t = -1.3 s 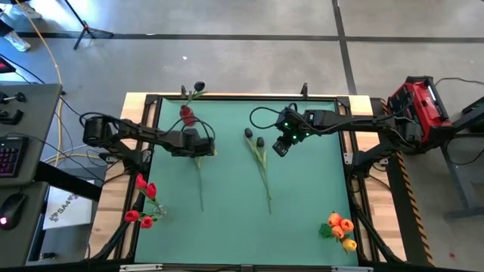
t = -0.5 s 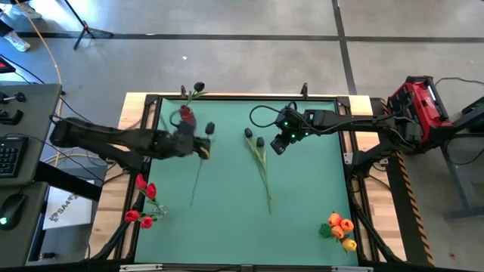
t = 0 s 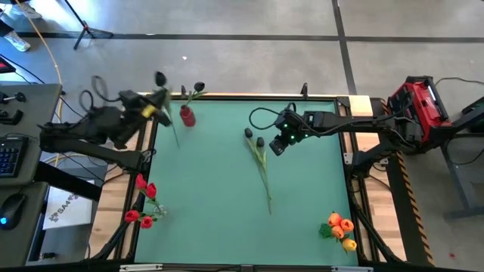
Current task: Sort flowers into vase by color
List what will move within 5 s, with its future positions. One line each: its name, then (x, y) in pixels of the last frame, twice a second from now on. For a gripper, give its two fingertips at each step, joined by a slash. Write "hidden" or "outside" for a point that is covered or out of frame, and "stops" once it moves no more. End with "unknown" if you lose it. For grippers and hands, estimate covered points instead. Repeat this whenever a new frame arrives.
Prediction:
black tulip: (168, 106) (170, 92) (173, 78) (175, 67) (178, 69) (181, 72) (182, 82) (182, 92) stops
robot's left gripper: (169, 91)/(169, 91) (161, 67)/(161, 67) (171, 51)/(171, 51) (171, 49)/(171, 49) (179, 53)/(179, 53) (180, 55)/(180, 55) (182, 70)/(183, 71) (177, 81)/(183, 82) (164, 89)/(169, 91) (170, 117)/(174, 119) (173, 121)/(177, 124)
robot's right gripper: (273, 144)/(277, 141) (270, 142)/(274, 138) (269, 148)/(272, 145) (269, 152)/(272, 149) (269, 152)/(272, 148) (269, 151)/(272, 147) (269, 151)/(272, 147) (266, 150)/(269, 147) (259, 145)/(263, 144) (259, 150)/(263, 149) (259, 147)/(259, 147)

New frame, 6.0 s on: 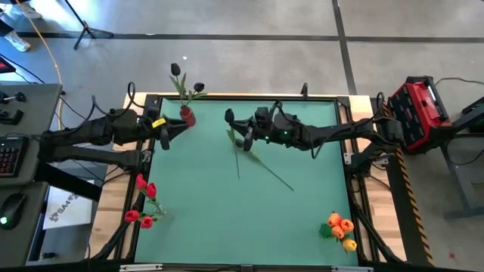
black tulip: (233, 141) (229, 140) (227, 138) (224, 134) (201, 121) (179, 107) (165, 96) (163, 90) (162, 84) (167, 91) (172, 97)
robot's left gripper: (187, 122)/(189, 125) (206, 129)/(207, 134) (219, 133)/(219, 139) (229, 137)/(230, 143) (225, 133)/(225, 133) (186, 107)/(186, 107) (166, 97)/(166, 97) (162, 86)/(162, 86) (167, 85)/(167, 85) (172, 89)/(173, 89) (173, 94)/(180, 95)
robot's right gripper: (231, 122)/(231, 122) (220, 118)/(220, 118) (222, 128)/(222, 128) (222, 119)/(222, 119) (222, 119)/(222, 119) (232, 122)/(233, 115) (236, 129)/(237, 122) (236, 127)/(238, 120) (239, 124)/(240, 118) (240, 122)/(243, 117) (241, 131)/(244, 126)

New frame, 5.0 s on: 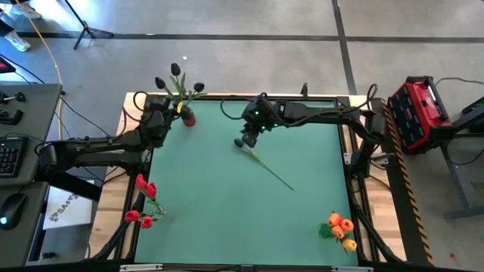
black tulip: (259, 161) (259, 161) (259, 161) (258, 161) (256, 161) (234, 145) (216, 128) (209, 125) stops
robot's left gripper: (173, 94)/(180, 95) (172, 94)/(180, 95) (175, 104)/(183, 105) (178, 109)/(185, 110) (184, 115)/(190, 116) (180, 113)/(185, 116) (184, 117)/(186, 121) (189, 117)/(189, 122) (200, 115)/(198, 121) (201, 116)/(200, 119) (197, 118)/(196, 122)
robot's right gripper: (241, 131)/(244, 126) (248, 146)/(251, 142) (254, 158)/(257, 154) (258, 163)/(262, 159) (259, 162)/(259, 162) (233, 149)/(233, 149) (217, 131)/(217, 131) (210, 129)/(210, 129) (207, 133)/(207, 133) stops

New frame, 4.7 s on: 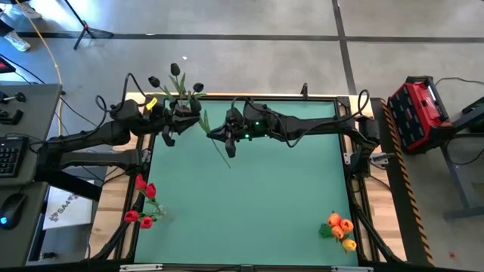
black tulip: (209, 130) (209, 128) (209, 129) (209, 129) (210, 130) (199, 121) (179, 106) (173, 99) (171, 92) (172, 89) (173, 87)
robot's left gripper: (199, 114)/(199, 117) (194, 114)/(194, 120) (196, 115)/(195, 121) (204, 113)/(203, 119) (203, 114)/(203, 114) (191, 105)/(191, 105) (174, 95)/(174, 95) (167, 85)/(167, 85) (166, 77)/(167, 77) stops
robot's right gripper: (208, 136)/(208, 136) (209, 133)/(209, 133) (209, 132)/(209, 132) (210, 134)/(210, 134) (210, 134)/(210, 134) (216, 123)/(217, 119) (226, 115)/(229, 109) (226, 112)/(230, 106) stops

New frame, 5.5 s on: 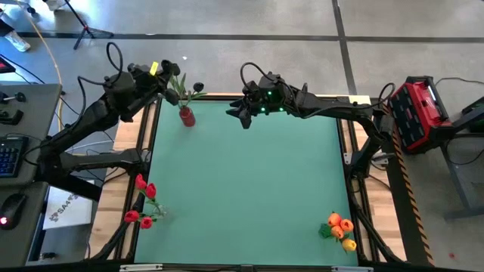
black tulip: (175, 85) (174, 85) (173, 85) (172, 83) (172, 85) (177, 93) (178, 102) stops
robot's left gripper: (171, 69)/(171, 69) (169, 72)/(169, 72) (167, 69)/(167, 69) (166, 67)/(166, 67) (166, 68)/(166, 68) (176, 79)/(176, 79) (177, 90)/(181, 92) (173, 94)/(180, 98) (164, 79)/(169, 85) (177, 107)/(176, 111) (185, 121)/(185, 123)
robot's right gripper: (227, 112)/(230, 105) (228, 109)/(231, 103) (228, 108)/(231, 102) (228, 108)/(232, 101) (229, 106)/(232, 100) (229, 106)/(232, 100) (231, 108)/(235, 102) (236, 104)/(241, 100) (249, 92)/(254, 86) (249, 109)/(249, 108) (267, 115)/(267, 115)

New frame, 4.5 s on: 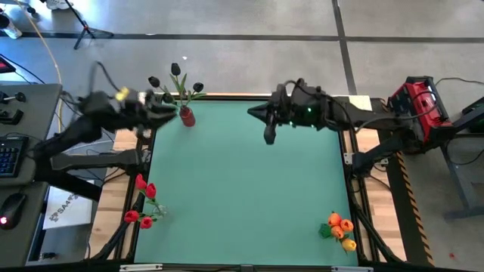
robot's left gripper: (177, 107)/(176, 111) (185, 121)/(185, 123) (196, 128)/(196, 128) (202, 136)/(202, 136) (188, 143)/(188, 143) (190, 145)/(190, 145) (187, 146)/(187, 146) (186, 148)/(186, 148) (186, 148)/(186, 148) (188, 153)/(188, 153) (190, 150)/(190, 150)
robot's right gripper: (249, 109)/(249, 108) (267, 115)/(267, 115) (297, 116)/(297, 116) (301, 126)/(301, 126) (300, 132)/(300, 132) (300, 138)/(300, 138) (300, 139)/(300, 139) (299, 142)/(299, 142) (299, 141)/(299, 141) (307, 141)/(307, 141) (304, 145)/(304, 145)

